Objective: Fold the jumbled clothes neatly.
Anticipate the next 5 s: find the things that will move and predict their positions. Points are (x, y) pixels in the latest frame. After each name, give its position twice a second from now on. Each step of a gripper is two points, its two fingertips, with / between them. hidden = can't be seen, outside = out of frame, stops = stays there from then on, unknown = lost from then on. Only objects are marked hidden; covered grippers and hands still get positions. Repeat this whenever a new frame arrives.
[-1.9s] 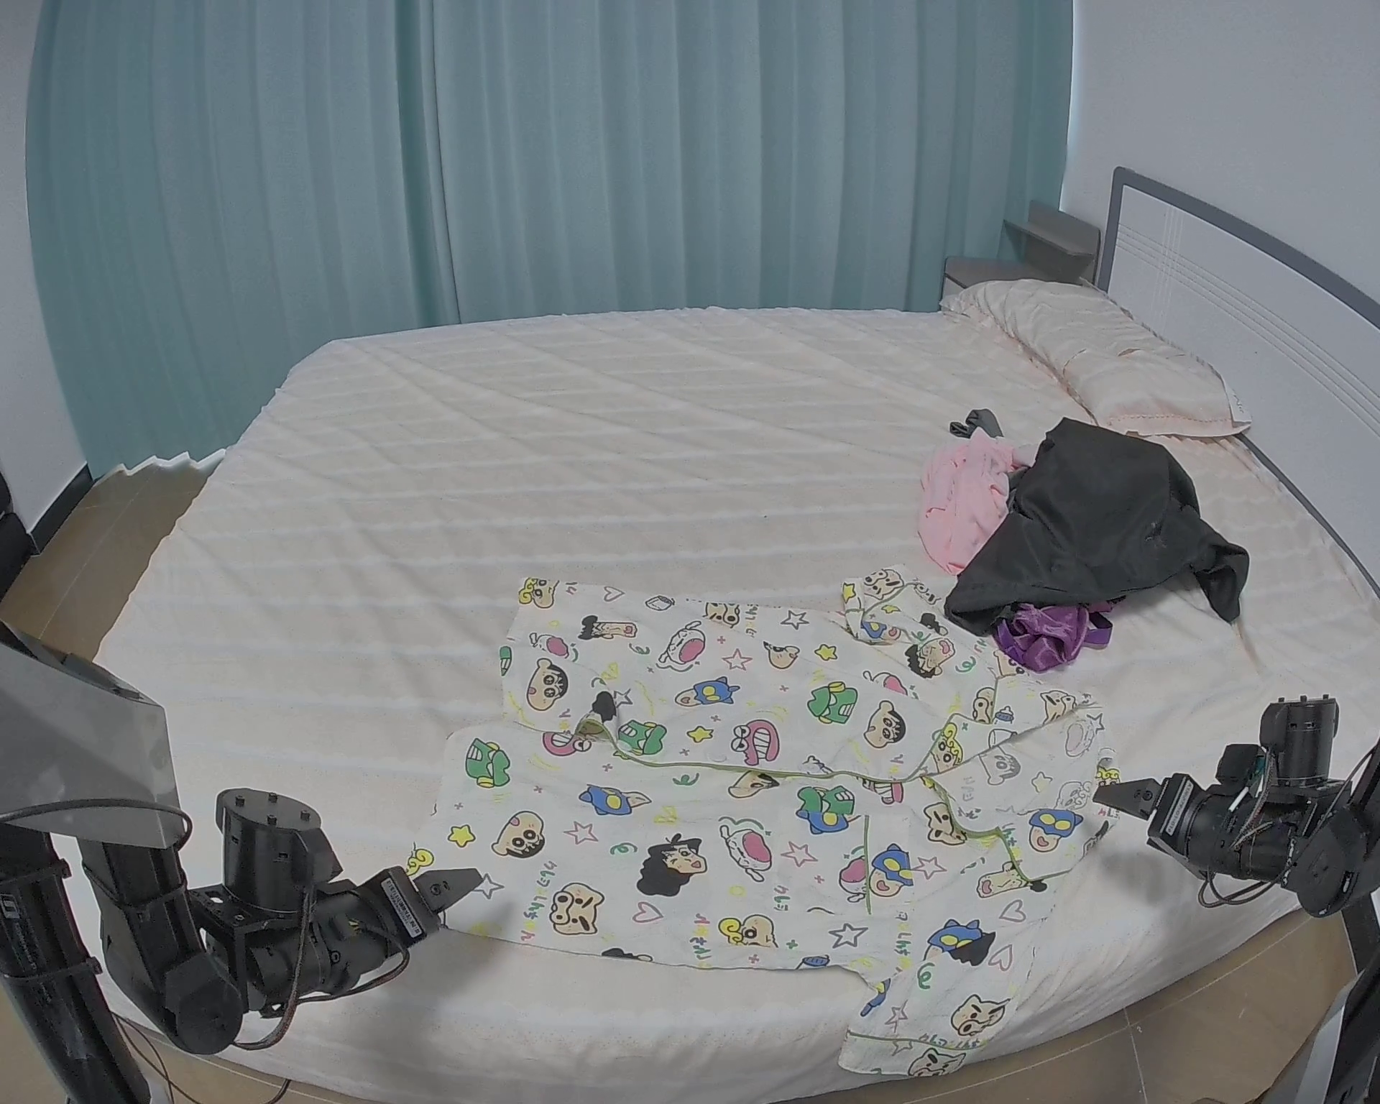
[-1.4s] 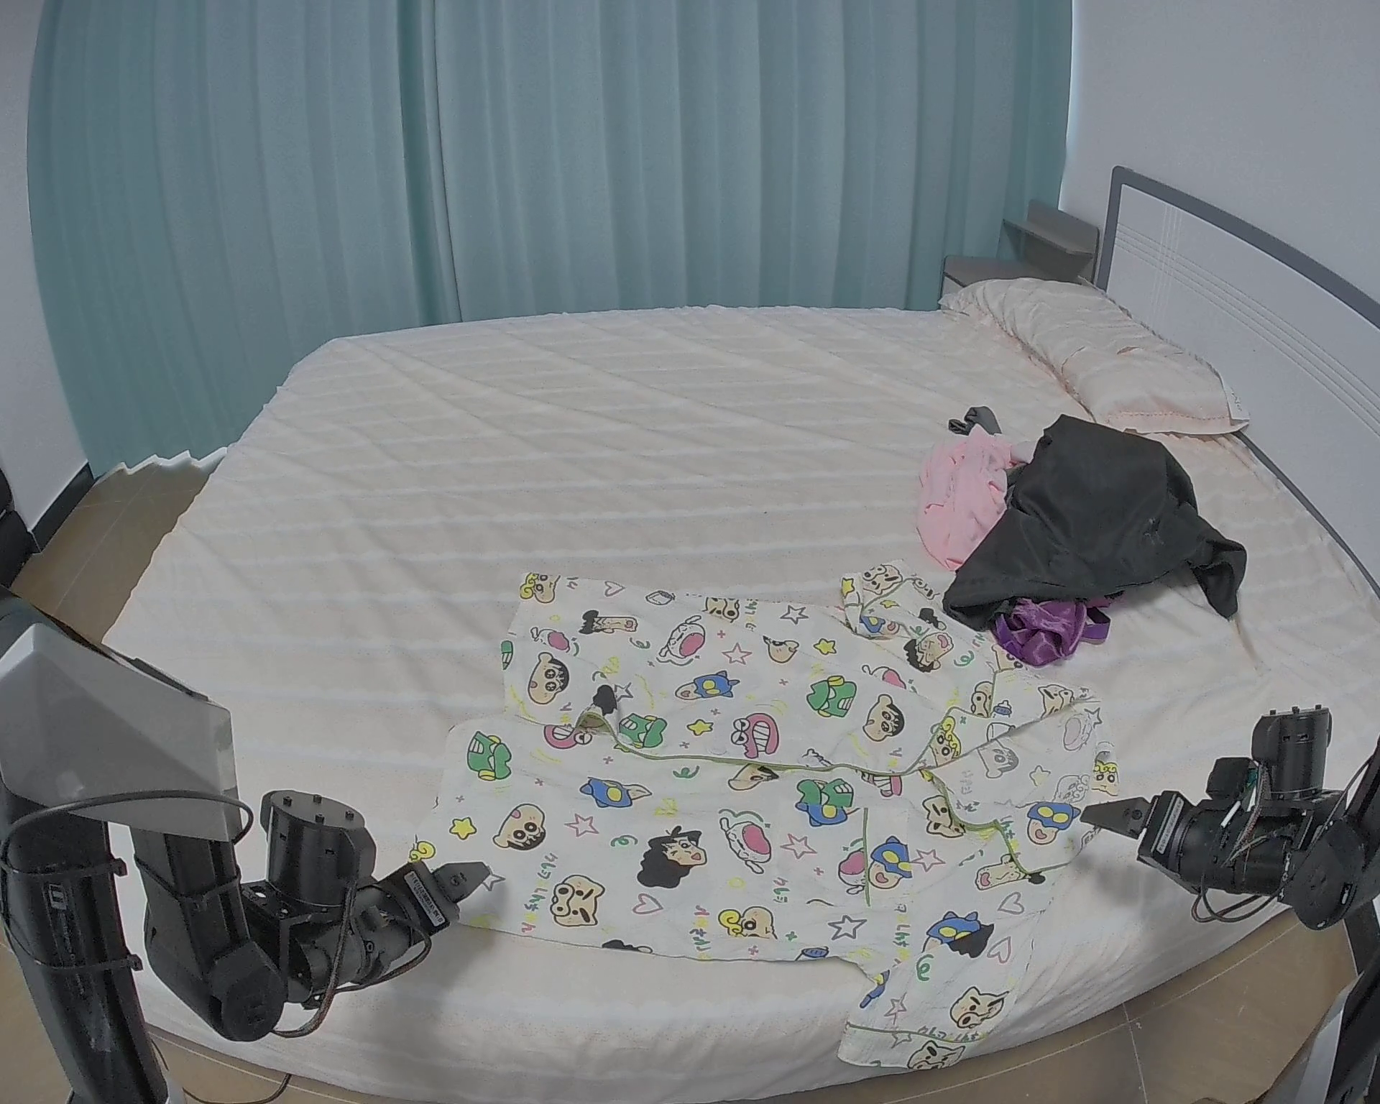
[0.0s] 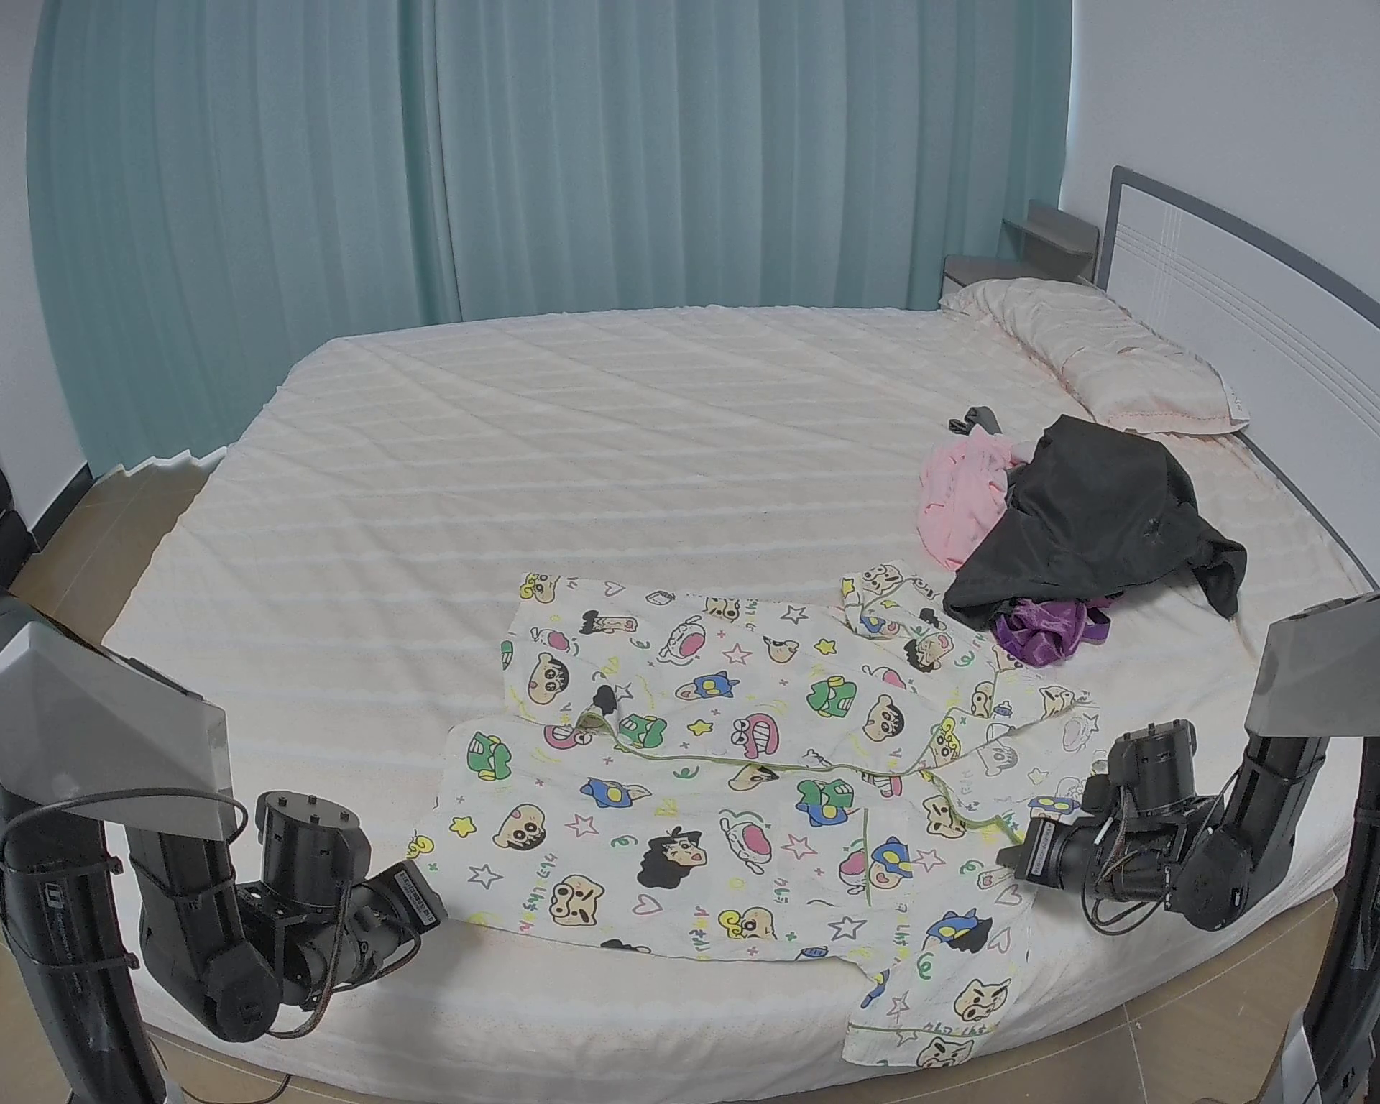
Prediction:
white cartoon-print pajama shirt: (781, 785) (779, 775) (778, 772) (778, 772) (778, 772) (778, 772) (781, 778) (781, 791) (776, 813) (772, 831) (768, 839)
robot's left gripper: (423, 893)/(426, 891) (426, 901)/(429, 899) (428, 902)/(431, 901) (425, 892)/(428, 891) (422, 890)/(425, 888) (422, 888)/(425, 887) (428, 897)/(431, 896) (417, 930)/(420, 929) (418, 996)/(422, 995) (414, 1046)/(418, 1047) (415, 1062)/(420, 1063)
robot's right gripper: (1000, 855)/(1009, 858) (1000, 760)/(1010, 764) (989, 770)/(1058, 794) (1014, 862)/(1084, 877) (970, 938)/(1045, 939) (972, 948)/(1036, 948) (1031, 960)/(1035, 960) (1064, 970)/(1068, 970) (1074, 994)/(1079, 994) (1090, 1022)/(1094, 1021) (1092, 1029)/(1097, 1027)

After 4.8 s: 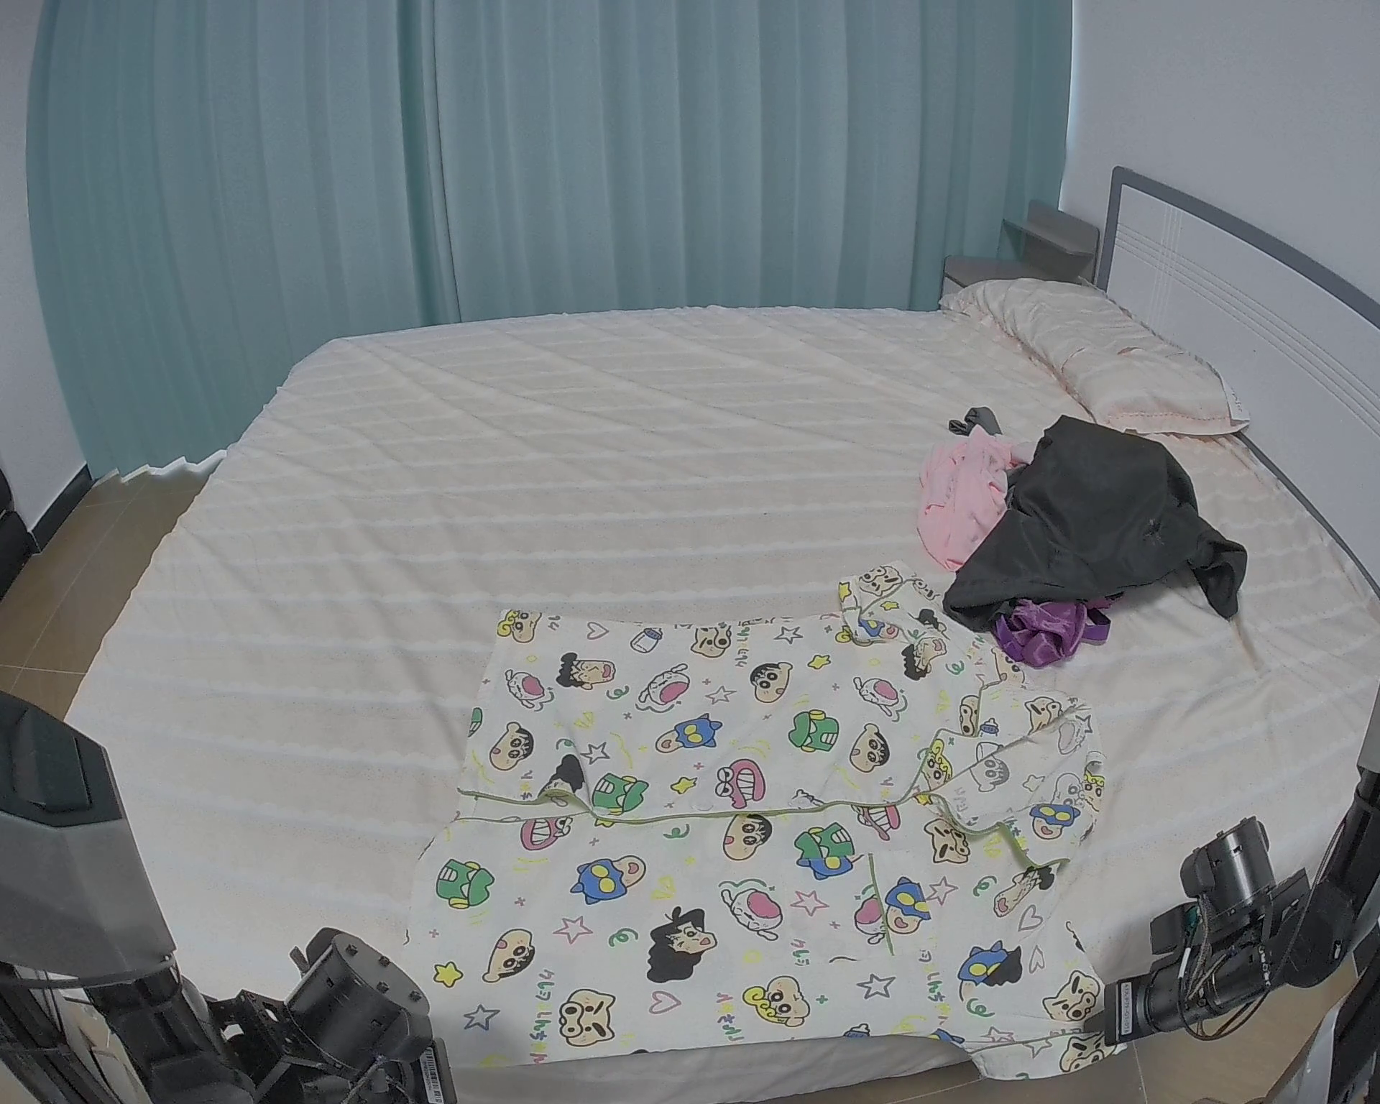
white cartoon-print pajama shirt: (770, 839) (765, 839) (765, 839) (765, 839) (768, 862) (770, 884) (772, 898) stops
black garment: (1095, 520) (1095, 520) (1095, 520) (1095, 520) (1104, 535) (1110, 550) (1118, 559) (1119, 561) (1135, 555) (1151, 543) (1156, 555)
purple satin garment: (1050, 614) (1050, 614) (1050, 614) (1050, 614) (1057, 634) (1063, 651) (1068, 662) (1069, 662) (1071, 646) (1135, 628) (1154, 641)
robot's left gripper: (416, 1056)/(420, 1057) (370, 1055)/(469, 1059) (346, 980)/(450, 961) (360, 930)/(451, 886) (356, 932)/(443, 883) (353, 938)/(434, 884) (352, 943)/(434, 890) stops
robot's right gripper: (1091, 1025)/(1096, 1024) (1062, 1025)/(1134, 1011) (1079, 902)/(1149, 918) (1052, 693)/(1110, 752) (1037, 637)/(1095, 698) (1017, 619)/(1073, 679) (1009, 631)/(1065, 688) (1005, 631)/(1060, 684) (1082, 645)/(1085, 649) (1210, 575)/(1212, 579) (1190, 616)/(1236, 669)

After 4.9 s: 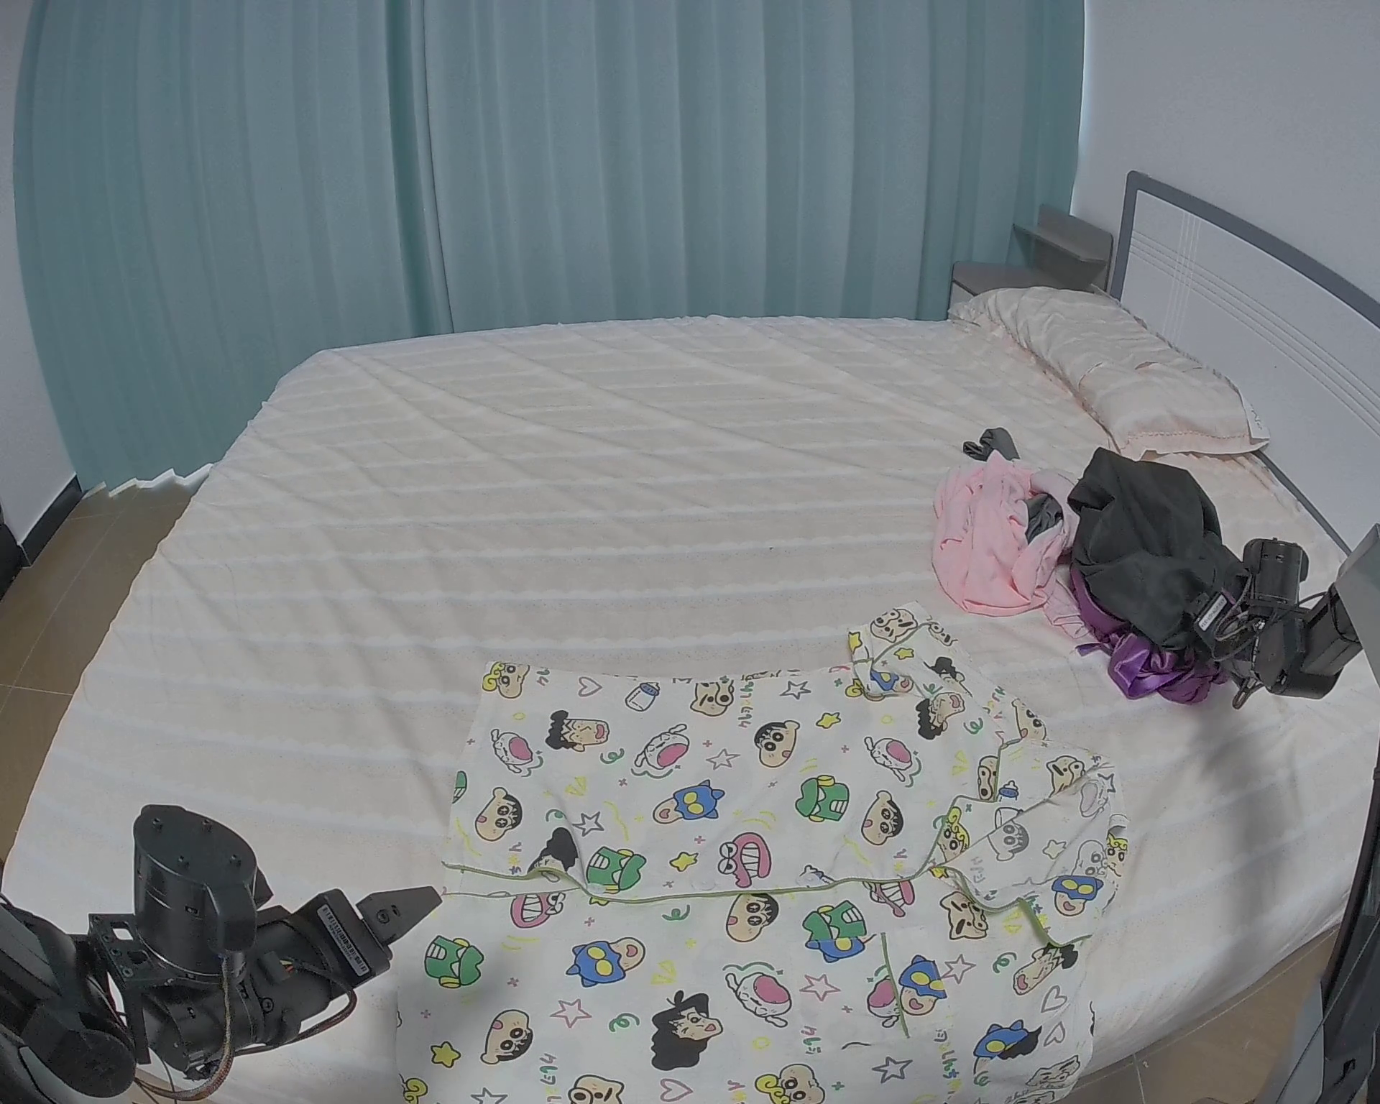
robot's right gripper: (1193, 613)/(1232, 662) (1165, 590)/(1222, 642) (1029, 603)/(1094, 648) (966, 635)/(1033, 669) (937, 651)/(1003, 682) (963, 672)/(974, 677) (996, 664)/(998, 666) (1029, 674)/(1031, 675) (999, 622)/(1057, 667) (960, 624)/(1018, 669) (981, 640)/(994, 650)

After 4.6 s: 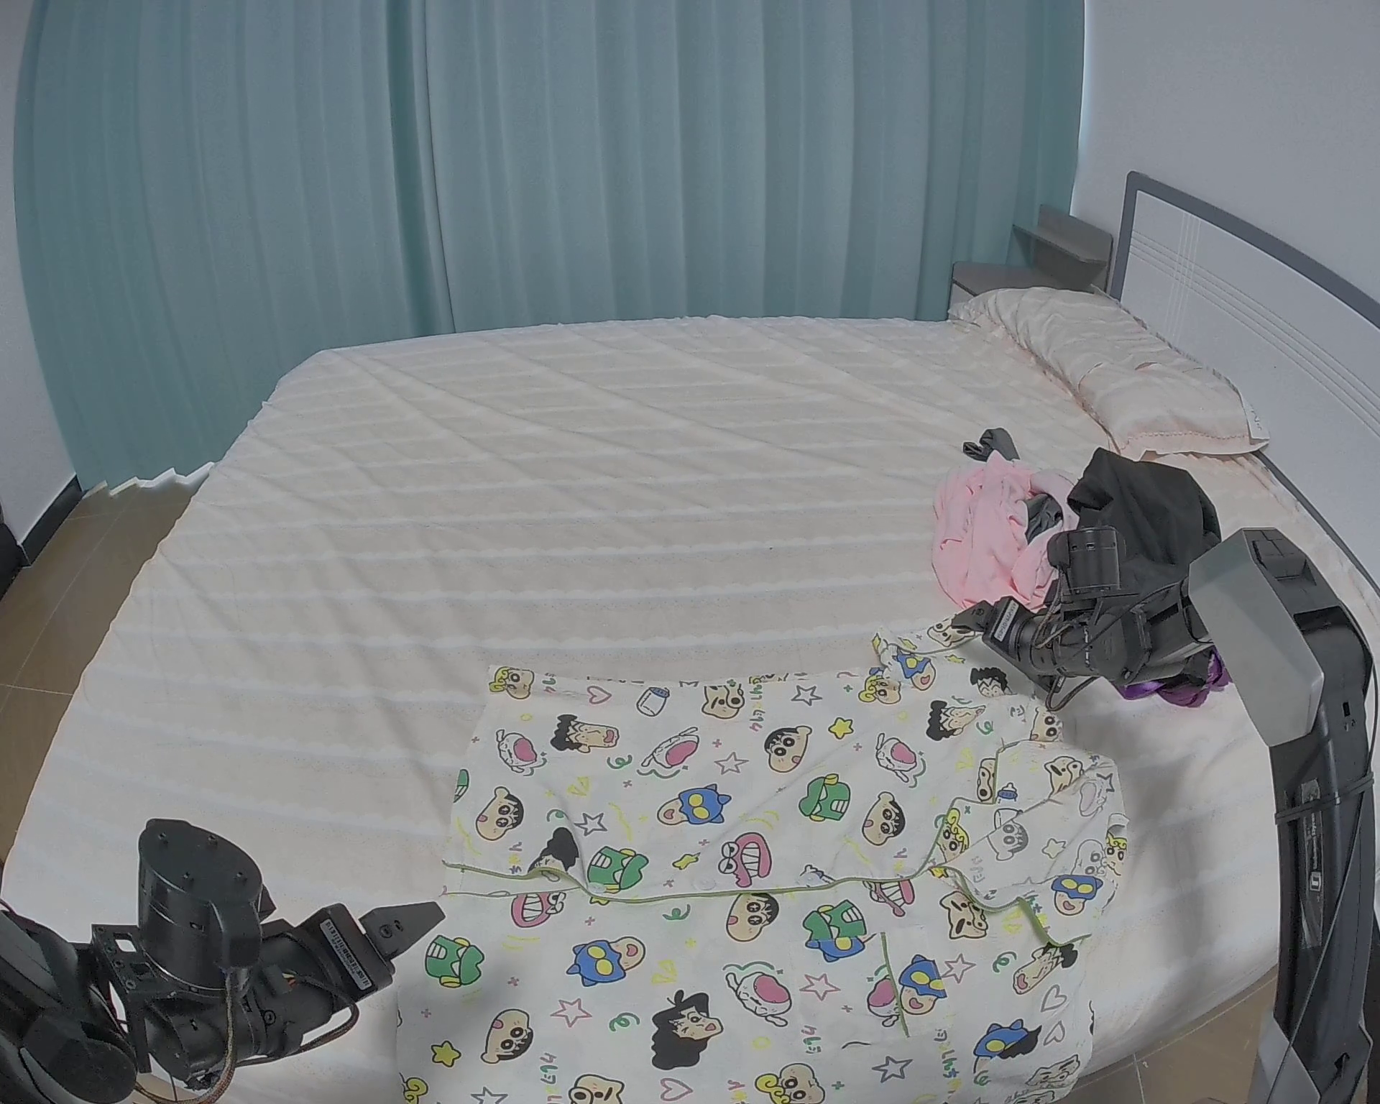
robot's left gripper: (352, 964)/(435, 913) (352, 964)/(435, 914) (352, 964)/(435, 914) (352, 964)/(435, 913) (362, 928)/(441, 869) (368, 832)/(441, 761) (374, 858)/(443, 791) (376, 846)/(444, 778) (430, 860)/(504, 801) (446, 865)/(508, 820) (458, 852)/(463, 849)
robot's right gripper: (957, 625)/(1015, 670) (990, 636)/(993, 638) (1007, 604)/(1010, 606) (1005, 607)/(1030, 627) (1011, 638)/(1073, 689) (1042, 671)/(1097, 743) (1037, 681)/(1090, 754) (1029, 712)/(1085, 780) stops

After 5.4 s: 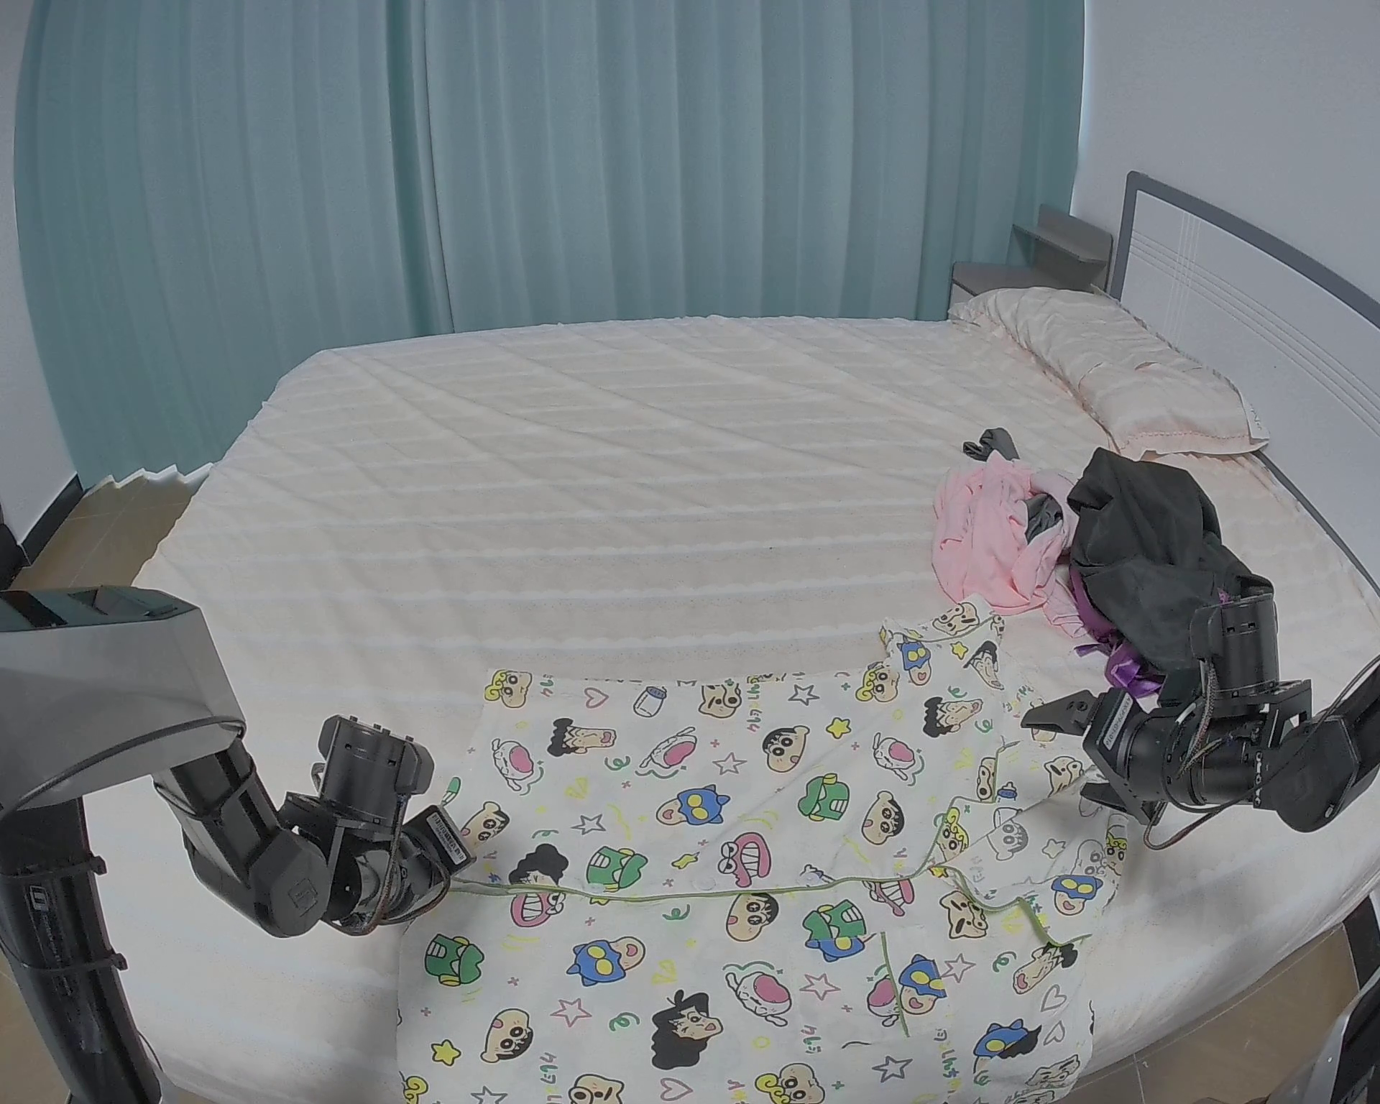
white cartoon-print pajama shirt: (774, 901) (774, 901) (772, 887) (771, 870) (769, 858) stops
black garment: (1156, 561) (1156, 561) (1152, 553) (1147, 543) (1144, 536) stops
purple satin garment: (1156, 643) (1156, 643) (1153, 633) (1149, 621) (1146, 614) stops
robot's left gripper: (441, 862)/(445, 859) (429, 868)/(446, 856) (377, 880)/(457, 821) (372, 921)/(450, 859) (378, 933)/(456, 872) stops
robot's right gripper: (1027, 720)/(1084, 788) (1027, 720)/(1084, 787) (1039, 725)/(1100, 785) (1042, 826)/(1106, 874) (965, 782)/(1034, 837) (939, 836)/(1012, 883) (950, 814)/(1021, 864) (905, 800)/(979, 849) (896, 829)/(971, 874) (998, 811)/(1063, 865) (1021, 807)/(1082, 860)

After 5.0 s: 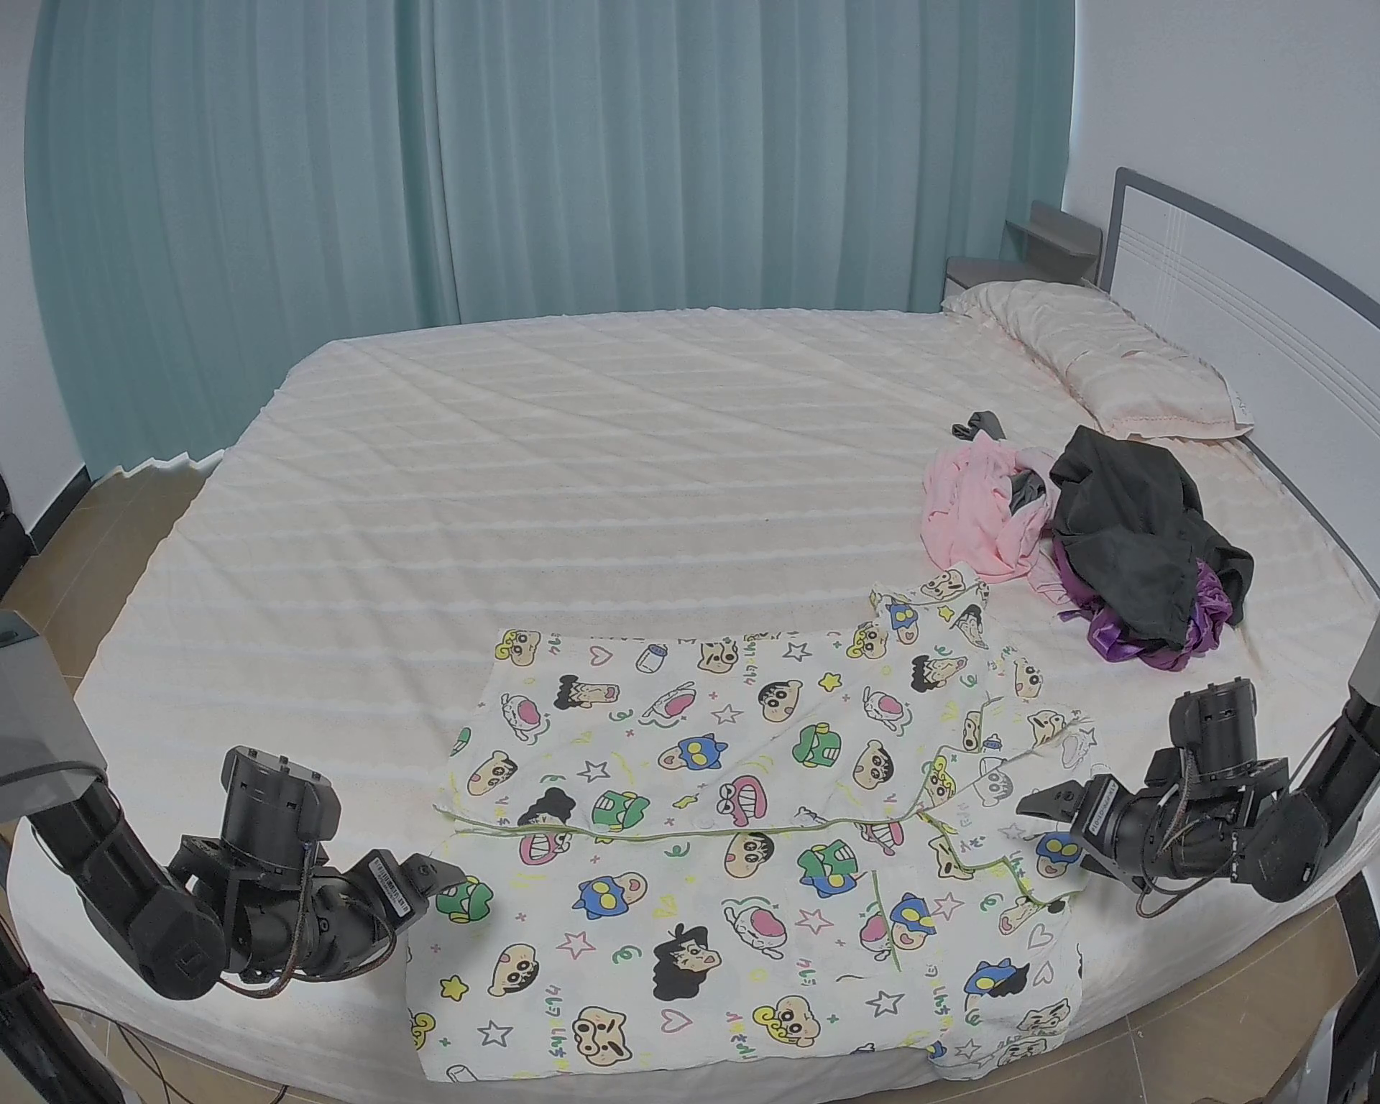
white cartoon-print pajama shirt: (768, 847) (768, 842) (766, 815) (764, 783) (763, 776) (763, 776) (765, 770) (767, 763) (769, 753) (772, 742) (772, 738)
black garment: (1141, 530) (1139, 527) (1131, 514) (1121, 499) stops
purple satin garment: (1143, 608) (1141, 604) (1132, 590) (1121, 573) stops
robot's left gripper: (383, 939)/(460, 879) (389, 947)/(466, 886) (401, 999)/(489, 952) (411, 996)/(506, 968) (428, 990)/(521, 963) (462, 973)/(467, 972) (441, 962)/(445, 960) (438, 901)/(442, 898) (437, 870)/(441, 867) stops
robot's right gripper: (1021, 807)/(1082, 860) (1042, 879)/(1113, 908) (1041, 891)/(1112, 917) (1038, 888)/(1109, 914) (1028, 888)/(1099, 912) (1018, 904)/(1091, 925) (1020, 904)/(1092, 926) (1017, 879)/(1088, 900) (993, 843)/(1051, 853) (1018, 781)/(1022, 781) (1001, 726)/(1017, 731)

